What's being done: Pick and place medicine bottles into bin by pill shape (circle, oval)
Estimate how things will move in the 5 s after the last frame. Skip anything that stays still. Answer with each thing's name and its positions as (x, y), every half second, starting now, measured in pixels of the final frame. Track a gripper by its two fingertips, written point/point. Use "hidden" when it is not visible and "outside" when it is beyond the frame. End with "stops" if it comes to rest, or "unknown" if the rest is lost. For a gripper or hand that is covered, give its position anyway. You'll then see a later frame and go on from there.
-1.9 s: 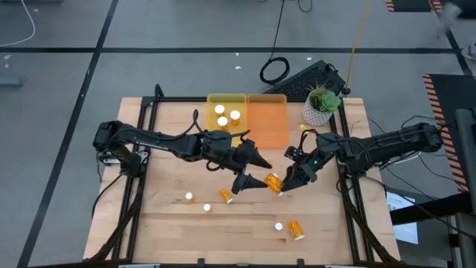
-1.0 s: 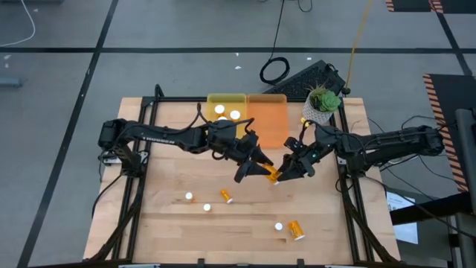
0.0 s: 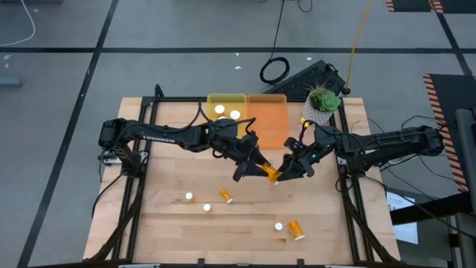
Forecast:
large amber pill bottle with white cap: (271, 173) (269, 147) (267, 121) (265, 95) (268, 95) (270, 93) (272, 95) (272, 94) (272, 96) (273, 103) (274, 110)
robot's left gripper: (270, 167)/(268, 175) (270, 167)/(268, 175) (268, 142)/(267, 149) (260, 94)/(260, 95) (264, 93)/(261, 93) (265, 91)/(266, 94) (267, 95)/(270, 98) (266, 93)/(270, 97) (268, 98)/(272, 102) (268, 102)/(273, 109) (259, 111)/(263, 117)
robot's right gripper: (277, 179)/(273, 176) (275, 174)/(272, 172) (289, 142)/(279, 138) (303, 112)/(297, 94) (291, 109)/(285, 90) (280, 104)/(270, 92) (273, 100)/(267, 91) (273, 96)/(269, 91) (272, 95)/(269, 91) (272, 97)/(269, 93) (274, 109)/(269, 105)

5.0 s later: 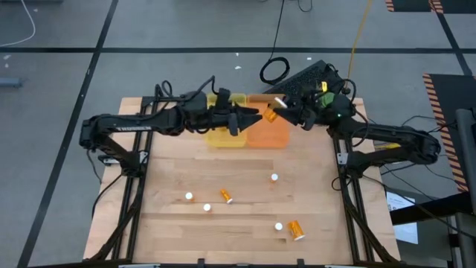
large amber pill bottle with white cap: (274, 110) (270, 127) (271, 128) (274, 123) (277, 118) (276, 112) (275, 106) (273, 100) (273, 101) stops
robot's left gripper: (259, 111)/(263, 117) (270, 134)/(276, 142) (272, 134)/(275, 139) (273, 126)/(277, 132) (273, 123)/(277, 128) (272, 106)/(275, 111) (270, 105)/(274, 110) (270, 105)/(274, 110) (271, 105)/(275, 110) (270, 107)/(276, 114) (258, 123)/(264, 131)
robot's right gripper: (274, 109)/(269, 105) (269, 125)/(265, 122) (269, 130)/(265, 126) (274, 129)/(266, 123) (271, 125)/(265, 120) (275, 117)/(267, 110) (274, 108)/(269, 103) (275, 105)/(271, 101) stops

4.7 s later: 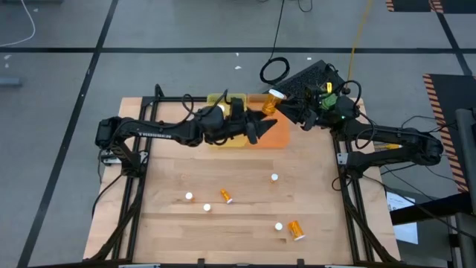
large amber pill bottle with white cap: (273, 102) (271, 106) (269, 110) (268, 115) (267, 116) (268, 117) (268, 117) (258, 120) (248, 123) (239, 128) (234, 130)
robot's left gripper: (271, 112)/(277, 120) (243, 112)/(248, 119) (247, 90)/(255, 102) (262, 97)/(269, 112) (268, 104)/(275, 118) (270, 108)/(275, 117) (270, 108)/(275, 118) (260, 110)/(265, 120) (248, 115)/(255, 124) (242, 119)/(249, 126) (237, 120)/(244, 126)
robot's right gripper: (276, 104)/(272, 100) (276, 110)/(272, 105) (272, 117)/(269, 110) (270, 118)/(268, 111) (269, 119)/(267, 112) (269, 120)/(267, 112) (269, 121)/(267, 113) (275, 128)/(273, 116) (288, 129)/(286, 118) stops

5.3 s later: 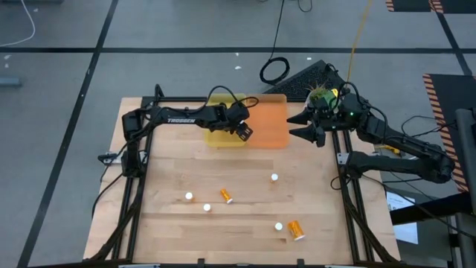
robot's left gripper: (237, 120)/(244, 126) (234, 120)/(242, 128) (242, 130)/(250, 137) (231, 167)/(235, 176) (225, 174)/(227, 181) (225, 178)/(227, 186) (225, 177)/(227, 186) (226, 174)/(228, 182) (226, 173)/(228, 181) stops
robot's right gripper: (289, 130)/(287, 120) (290, 130)/(287, 120) (292, 136)/(289, 128) (302, 157)/(302, 150) (289, 202)/(295, 195) (297, 234)/(306, 225) (298, 241)/(309, 232) (293, 232)/(304, 223) stops

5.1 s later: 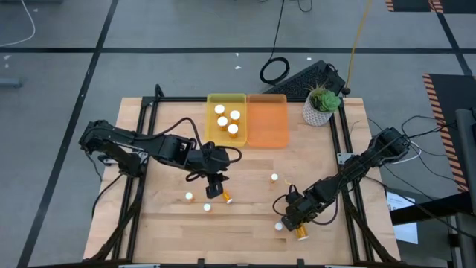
large amber pill bottle with blue label: (300, 231) (301, 232) (285, 204) (277, 175) (271, 146) (266, 117) stops
robot's left gripper: (227, 170)/(228, 178) (227, 170)/(229, 178) (245, 169)/(247, 179) (246, 142)/(252, 162) (249, 119)/(258, 139) (254, 107)/(267, 127) (254, 108)/(266, 126) (257, 110)/(270, 128) (257, 110)/(270, 127) (259, 114)/(268, 127) (256, 112)/(266, 123)
robot's right gripper: (293, 228)/(301, 224) (293, 228)/(299, 224) (280, 202)/(283, 201) (273, 140)/(272, 143) (273, 108)/(271, 112) stops

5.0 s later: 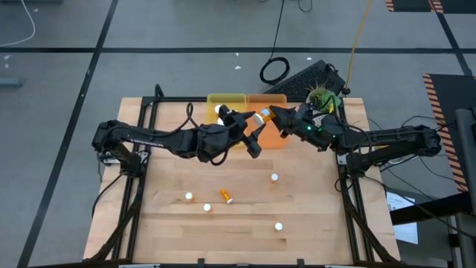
large amber pill bottle with blue label: (263, 116) (263, 116) (263, 116) (259, 117) (242, 123) (225, 123) (220, 126) (219, 133) stops
robot's left gripper: (256, 112)/(266, 123) (257, 110)/(267, 122) (260, 113)/(268, 123) (257, 112)/(265, 123) (238, 119)/(243, 131) (221, 115)/(226, 124) (217, 123)/(222, 131) (216, 130)/(222, 137) (215, 131)/(221, 138) (213, 129)/(222, 139) (210, 121)/(220, 132)
robot's right gripper: (270, 107)/(268, 112) (270, 107)/(268, 112) (270, 107)/(268, 112) (271, 108)/(267, 115) (279, 134)/(278, 137) (279, 142)/(279, 142) (278, 148)/(279, 147) (278, 150)/(279, 148) (278, 151)/(280, 149) stops

